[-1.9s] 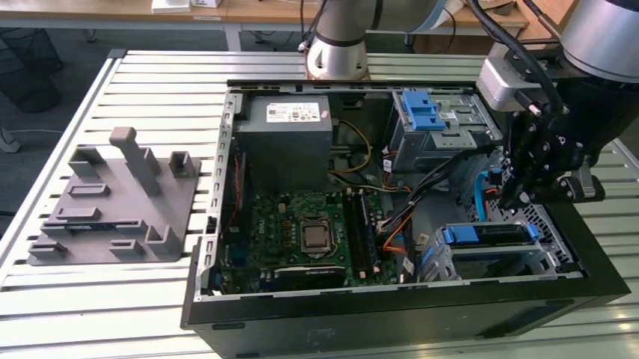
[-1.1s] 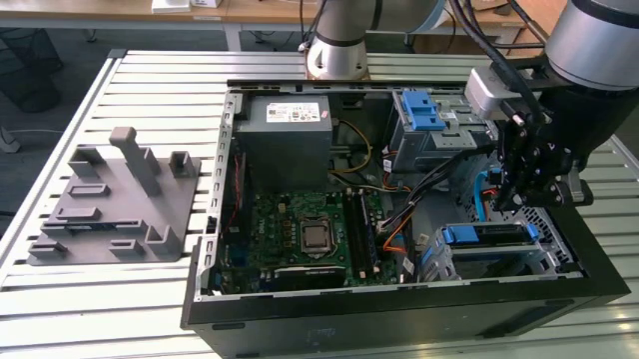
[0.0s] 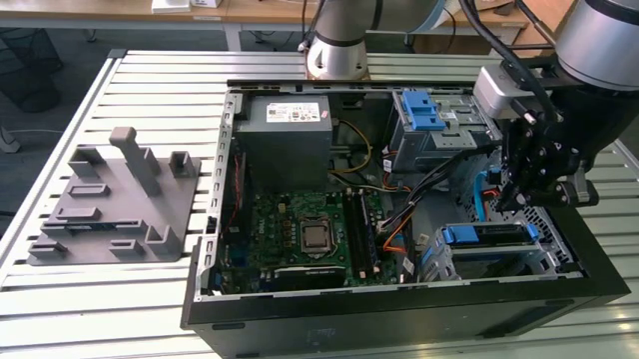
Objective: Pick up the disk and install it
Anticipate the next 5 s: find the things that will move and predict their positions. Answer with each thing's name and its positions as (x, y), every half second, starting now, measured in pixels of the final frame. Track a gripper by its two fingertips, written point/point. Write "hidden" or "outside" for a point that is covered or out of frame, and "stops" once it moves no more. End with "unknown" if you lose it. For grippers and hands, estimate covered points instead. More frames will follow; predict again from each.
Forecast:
gripper: (509, 202)/(511, 207) (510, 205)/(513, 210) (514, 213)/(517, 218) (515, 215)/(518, 220) (515, 215)/(518, 220) (516, 216)/(518, 221) stops

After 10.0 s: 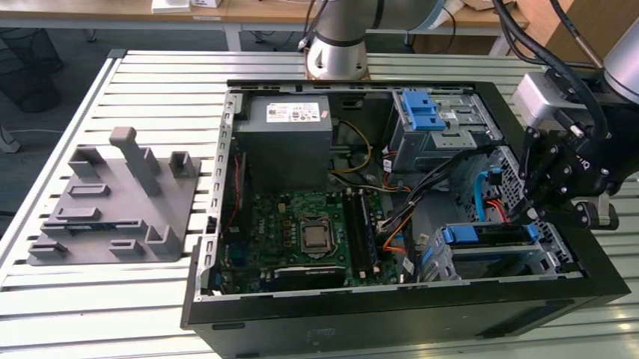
gripper: (520, 219)/(520, 220) (520, 219)/(520, 220) (520, 219)/(520, 220) (519, 219)/(519, 220) (511, 220)/(511, 220) (505, 220)/(505, 221) (507, 216)/(507, 217) (514, 208)/(515, 209) (513, 204)/(514, 204) (509, 201)/(509, 201) (510, 193)/(510, 193)

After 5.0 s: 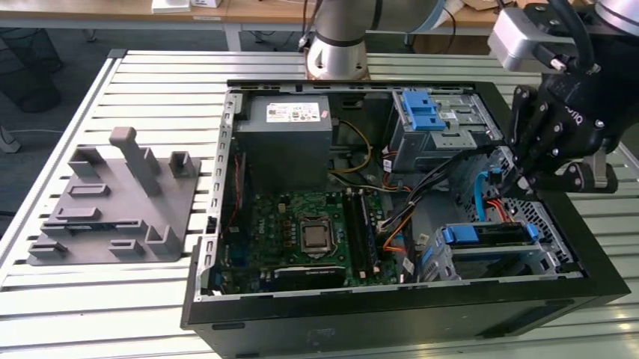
gripper: (510, 193)/(510, 193) (506, 185)/(506, 185) (503, 179)/(503, 179) (501, 175)/(501, 176) (498, 171)/(499, 173) (492, 162)/(497, 171) (490, 163)/(494, 172) (490, 168)/(494, 177) (493, 175)/(498, 184) (492, 178)/(497, 187) (491, 181)/(495, 188)

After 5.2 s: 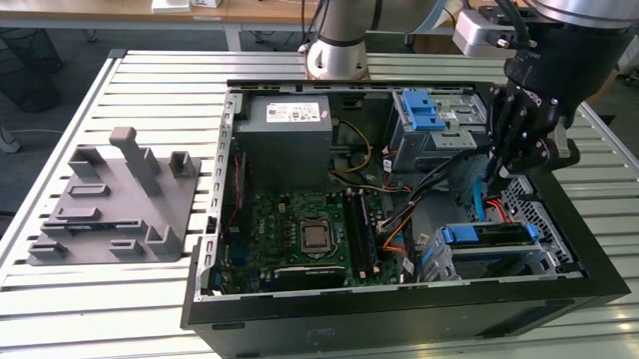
gripper: (493, 183)/(495, 187) (492, 181)/(494, 185) (491, 183)/(493, 187) (494, 195)/(496, 199) (493, 200)/(495, 204) (494, 209)/(496, 214) (493, 211)/(495, 215) (491, 208)/(493, 212) (491, 212)/(493, 217) (492, 216)/(494, 221) (493, 218)/(494, 223)

